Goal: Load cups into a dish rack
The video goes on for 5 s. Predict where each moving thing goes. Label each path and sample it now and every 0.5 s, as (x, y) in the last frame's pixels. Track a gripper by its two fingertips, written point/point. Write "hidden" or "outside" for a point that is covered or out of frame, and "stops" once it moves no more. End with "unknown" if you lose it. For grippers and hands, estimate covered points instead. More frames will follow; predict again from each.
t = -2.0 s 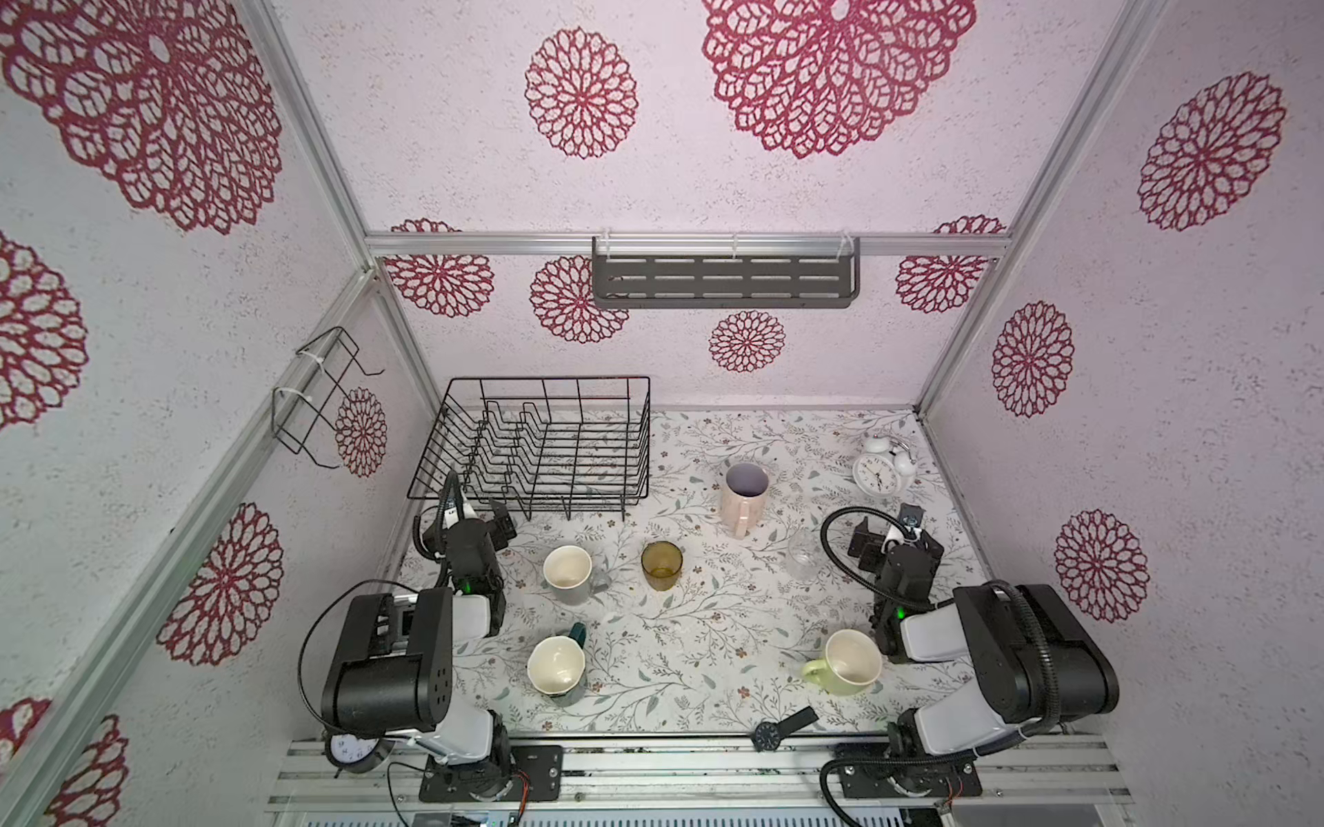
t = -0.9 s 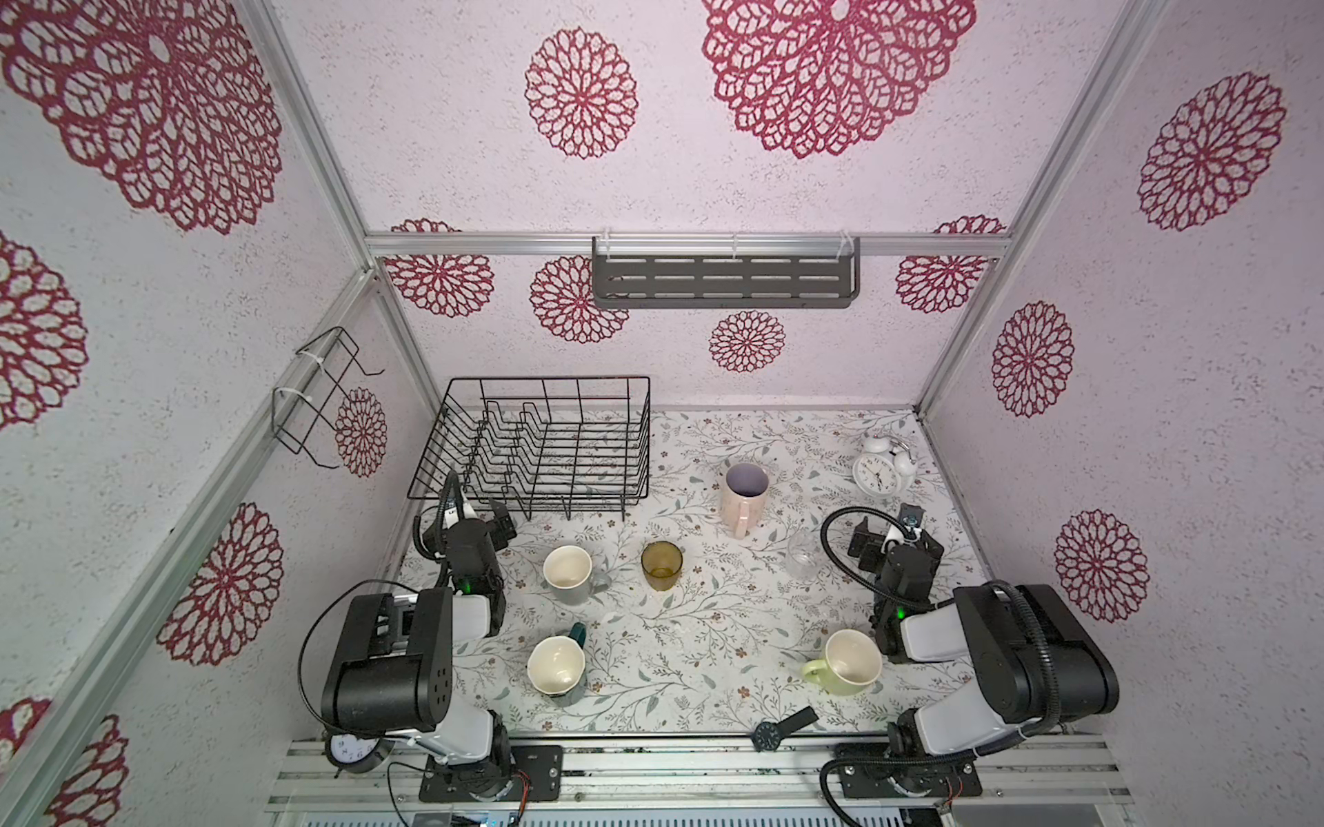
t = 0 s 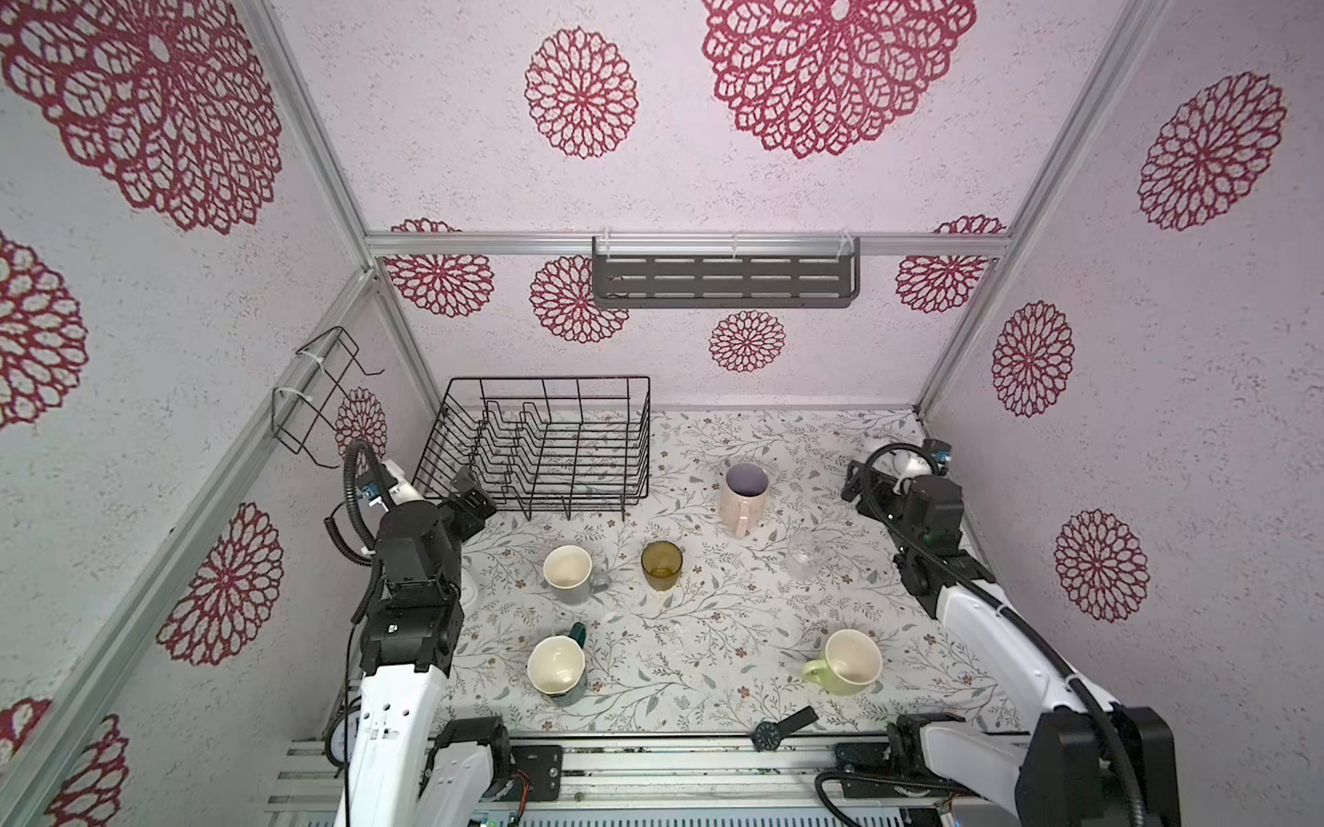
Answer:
pink mug with purple interior: (745, 496) (745, 496) (745, 496) (734, 511) (719, 554) (714, 612) (700, 636) stops
black wire dish rack: (540, 445) (540, 445) (540, 445) (540, 445) (540, 445) (540, 445) (540, 445) (540, 445) (544, 446) (552, 449) (580, 452)
robot's left gripper: (417, 506)/(468, 471) (498, 514)/(550, 494) (524, 510)/(576, 495) (516, 508)/(569, 494) (510, 506)/(564, 491) (486, 502)/(540, 480) (478, 506)/(532, 481) (455, 517)/(510, 488) (445, 529)/(500, 500) (439, 543)/(496, 514) (445, 542)/(500, 512)
robot's right gripper: (849, 464)/(896, 483) (754, 497)/(796, 500) (731, 509)/(760, 509) (742, 513)/(753, 513) (731, 560)/(742, 557) (731, 638)/(741, 632) (711, 657)/(729, 637) (708, 580)/(733, 560) (643, 481)/(671, 479) (644, 471)/(653, 472) (687, 481)/(690, 482)

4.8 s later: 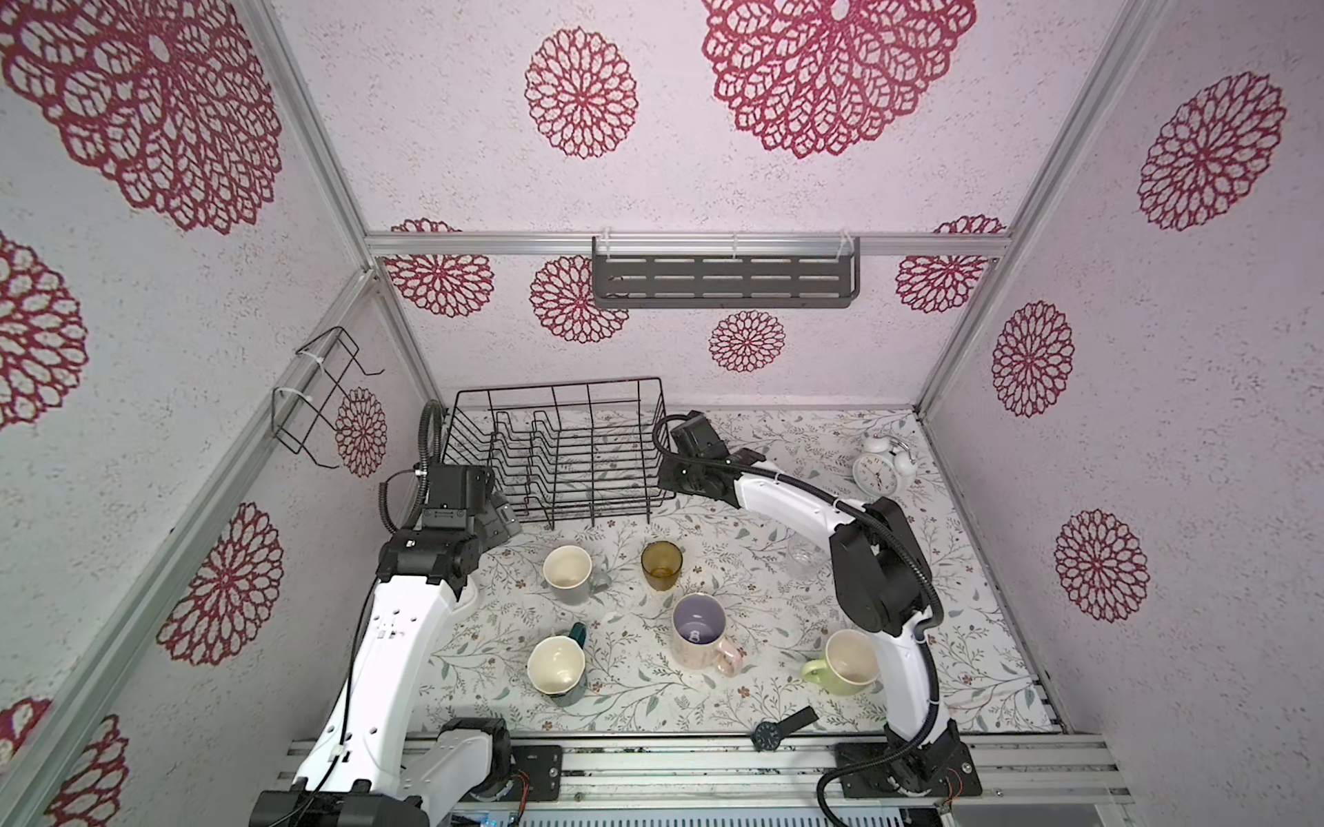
black wire dish rack: (556, 451) (614, 455) (658, 457) (687, 460) stops
grey mug: (569, 573) (569, 573) (569, 573) (569, 573) (569, 573) (569, 573) (569, 573) (569, 571) (555, 550) (576, 514) (621, 486)
robot's left gripper: (443, 543)/(498, 514) (451, 540)/(504, 510) (476, 537)/(528, 510) (510, 534)/(557, 511) (535, 526)/(583, 510) (538, 561)/(592, 549) (530, 584)/(576, 568) (543, 583)/(559, 576) (532, 570)/(536, 568) (557, 506)/(561, 505) (602, 481)/(605, 481)
robot's right gripper: (668, 472)/(671, 473) (722, 486)/(725, 487) (788, 487)/(791, 488) (805, 494)/(809, 495) (802, 491)/(825, 493) (738, 527)/(762, 522) (732, 522)/(756, 516) (734, 520)/(759, 514) (733, 514)/(758, 509) (699, 495)/(721, 492) (660, 511)/(662, 523)

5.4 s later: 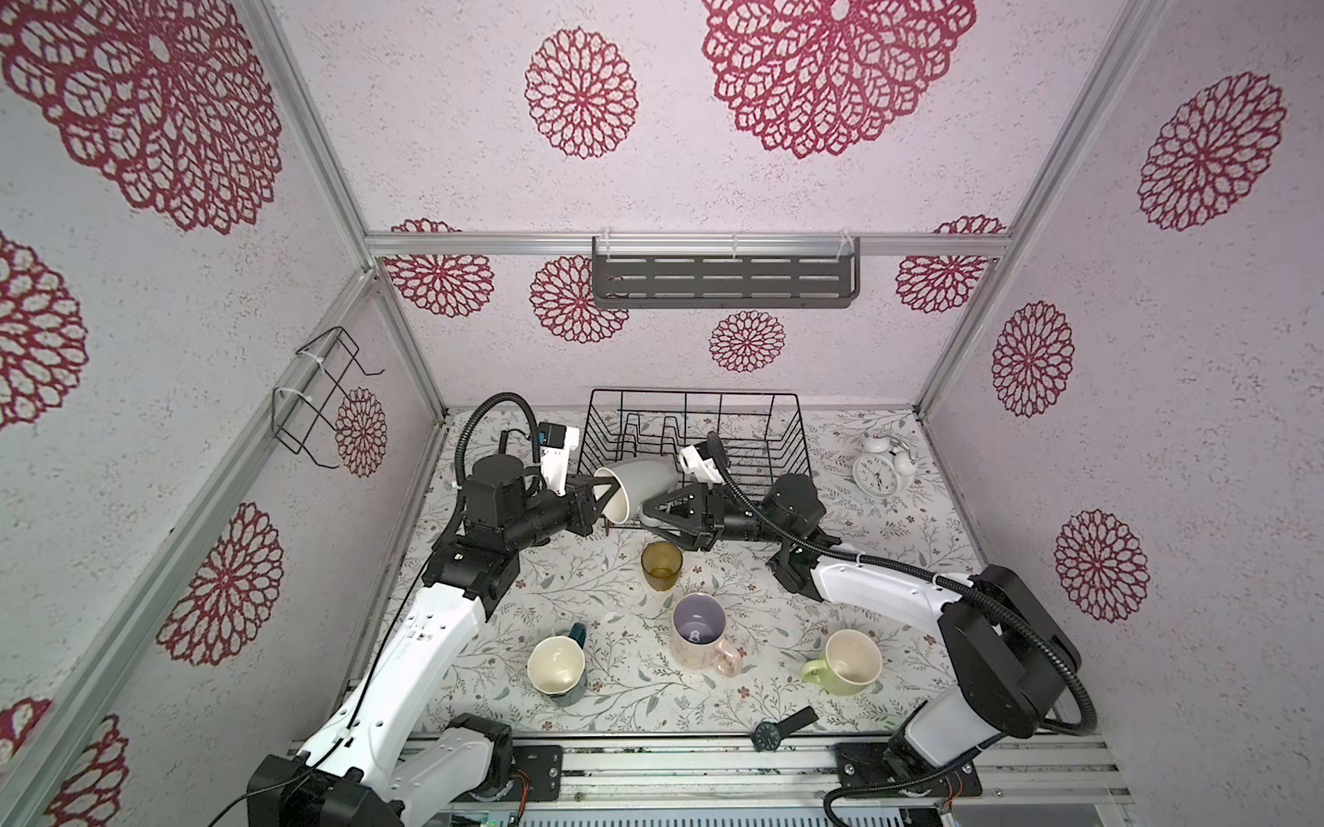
grey mug: (637, 488) (643, 480) (650, 471) (704, 469) (741, 465) (753, 461) (757, 449) (759, 453) (757, 449) stops
robot's left gripper: (616, 482)/(619, 482) (616, 473)/(619, 474) (594, 470)/(633, 480) (541, 482)/(592, 474) (536, 500)/(584, 485) (567, 514)/(582, 511) (582, 533)/(587, 531) (577, 539)/(591, 535) (539, 537)/(569, 530) (512, 536)/(550, 527) (508, 537)/(550, 526)
robot's right gripper: (643, 509)/(640, 522) (638, 511)/(636, 517) (645, 506)/(645, 510) (699, 492)/(705, 492) (746, 498)/(753, 497) (754, 497)/(761, 495) (761, 481)/(768, 479) (756, 485)/(763, 484) (755, 470)/(762, 469) (752, 456)/(759, 456) (752, 455)/(759, 454)

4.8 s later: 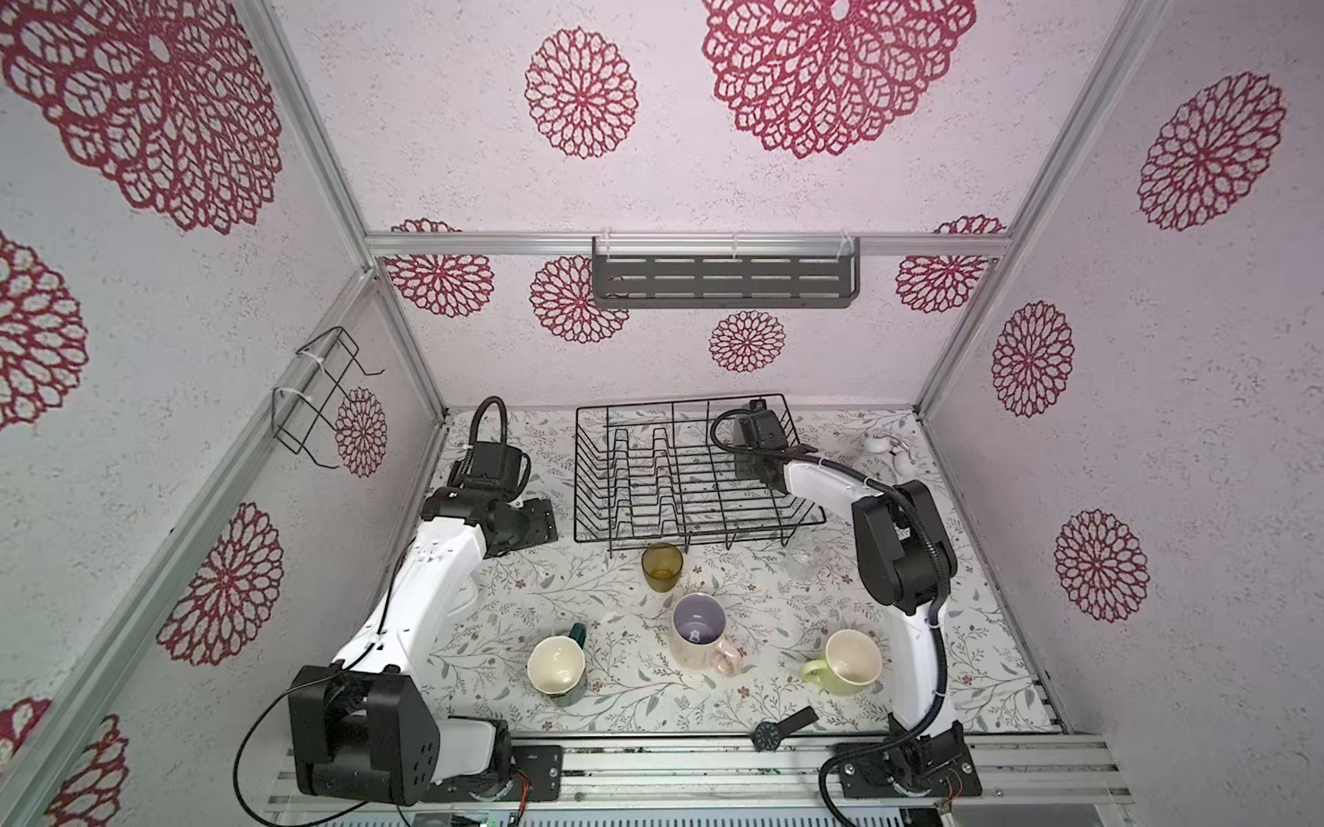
robot's left gripper: (508, 539)/(550, 528) (511, 540)/(551, 528) (515, 543)/(555, 530) (519, 546)/(559, 532) (519, 547)/(559, 533) (518, 548)/(558, 534) (518, 548)/(558, 534) (516, 547)/(557, 532) (538, 560)/(580, 549) (539, 630)/(582, 615) (528, 654)/(574, 640)
robot's right gripper: (752, 454)/(759, 454) (751, 463)/(763, 462) (751, 454)/(765, 453) (750, 437)/(771, 436) (750, 441)/(765, 440) (755, 446)/(762, 446) (758, 454)/(768, 454) (757, 457)/(776, 456) (767, 443)/(789, 444) (777, 464)/(800, 464) (775, 454)/(798, 455)

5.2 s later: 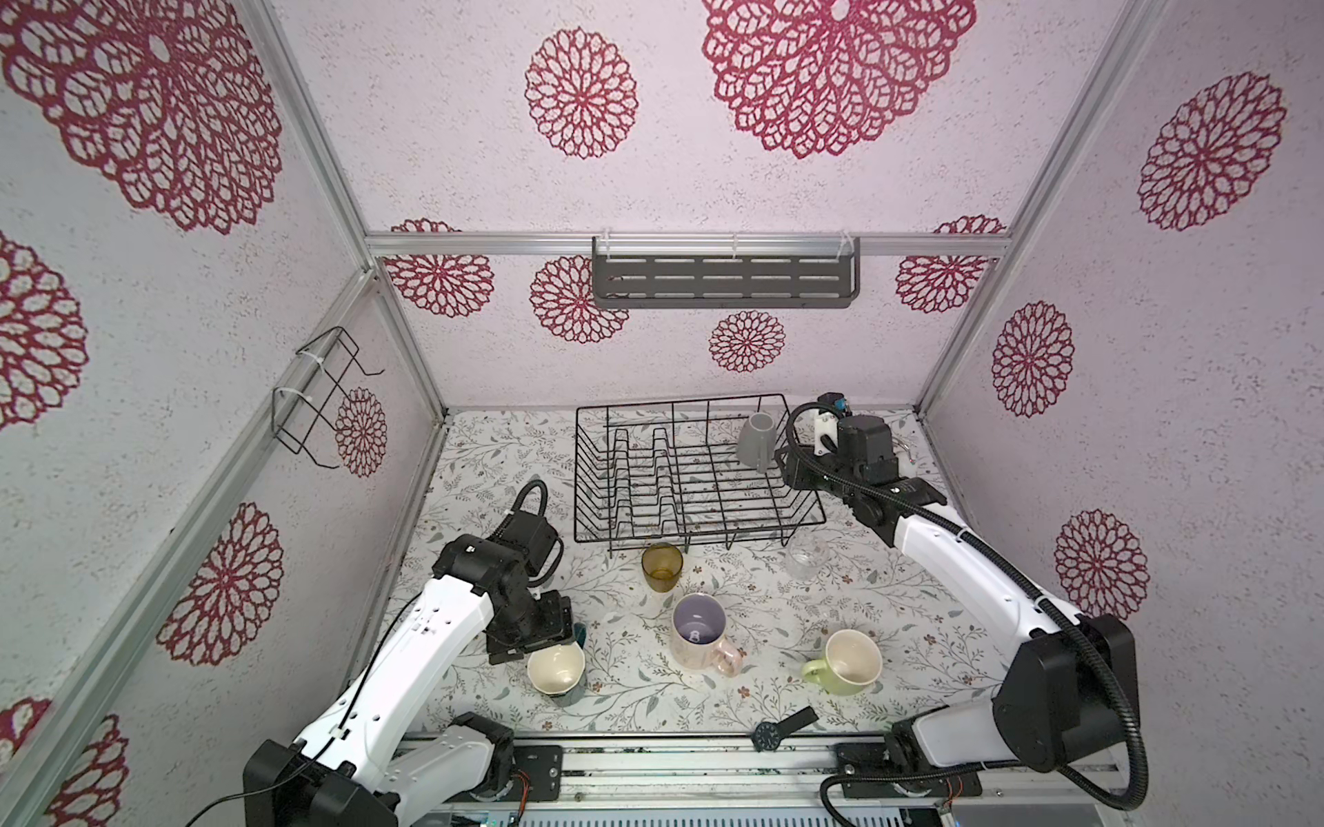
teal mug with cream interior: (559, 666) (564, 666) (580, 660) (601, 625) (620, 574) (636, 546) (651, 554) (660, 551) (660, 538) (658, 533) (656, 525)
robot's left gripper: (525, 656)/(571, 642) (533, 670)/(573, 655) (552, 672)/(572, 666) (567, 666)/(573, 665) (596, 580)/(602, 580) (610, 529)/(615, 532) (631, 530)/(634, 534) (648, 525)/(651, 530) (646, 515)/(648, 520) stops
robot's right gripper: (776, 454)/(799, 455) (777, 451)/(800, 452) (777, 454)/(800, 456) (777, 457)/(800, 458) (753, 459)/(774, 460) (702, 484)/(715, 487) (678, 528)/(691, 541) (672, 545)/(685, 563) (666, 552)/(676, 569) (662, 552)/(670, 567) (660, 544)/(664, 554)

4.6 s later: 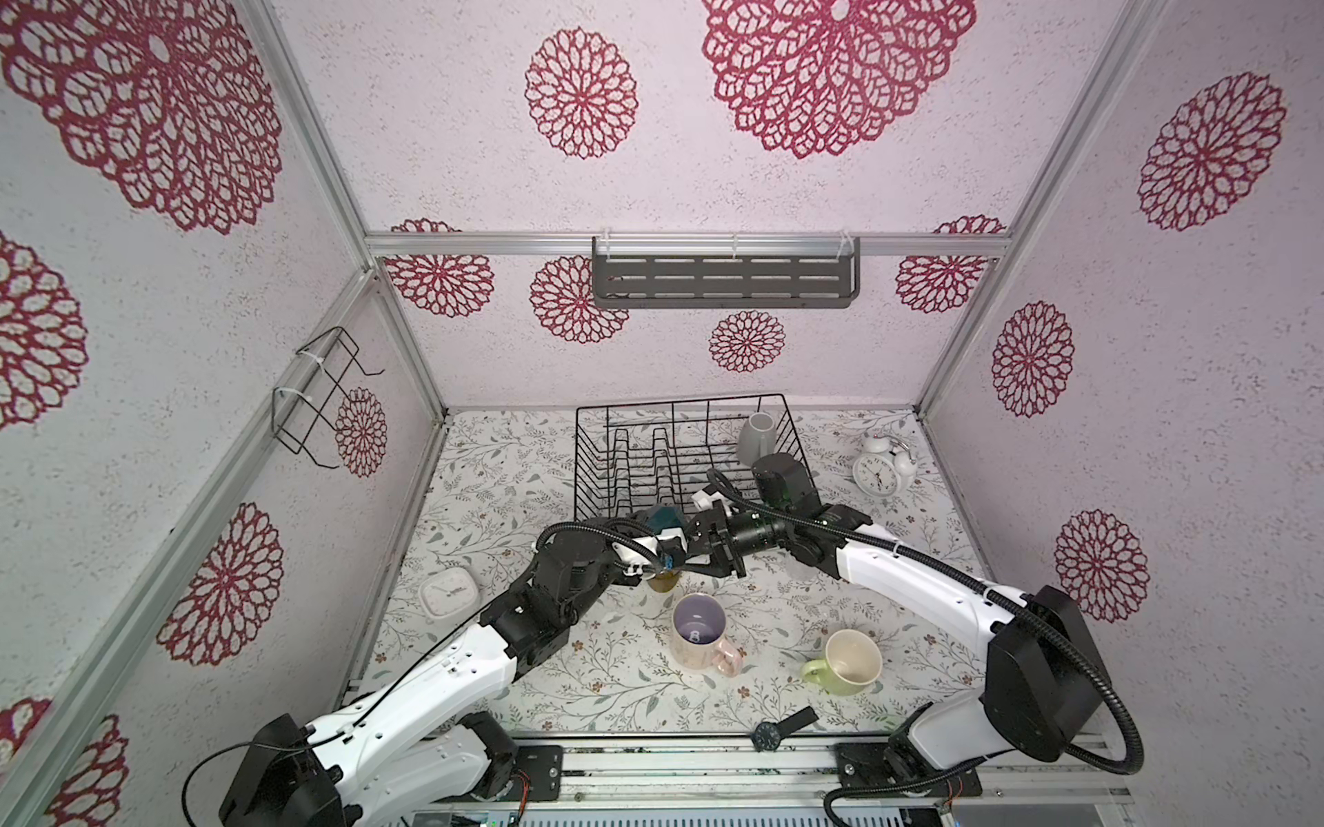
teal mug with cream interior: (658, 531) (656, 523) (654, 529) (655, 522) (677, 498) (711, 456) (713, 443) (708, 438) stops
robot's left gripper: (645, 514)/(647, 519) (640, 508)/(643, 513) (640, 518)/(642, 522) (639, 510)/(642, 515) (630, 485)/(658, 530) (618, 489)/(651, 534) (542, 475)/(600, 497) (498, 495)/(561, 500) (486, 510)/(549, 508) stops
robot's right gripper: (661, 550)/(669, 565) (660, 544)/(664, 554) (658, 541)/(666, 560) (665, 538)/(668, 546) (685, 514)/(687, 521) (717, 465)/(723, 468) (731, 471)/(738, 471) (714, 458)/(721, 457) (711, 454)/(718, 452) (703, 460)/(710, 459) (700, 465)/(717, 463)

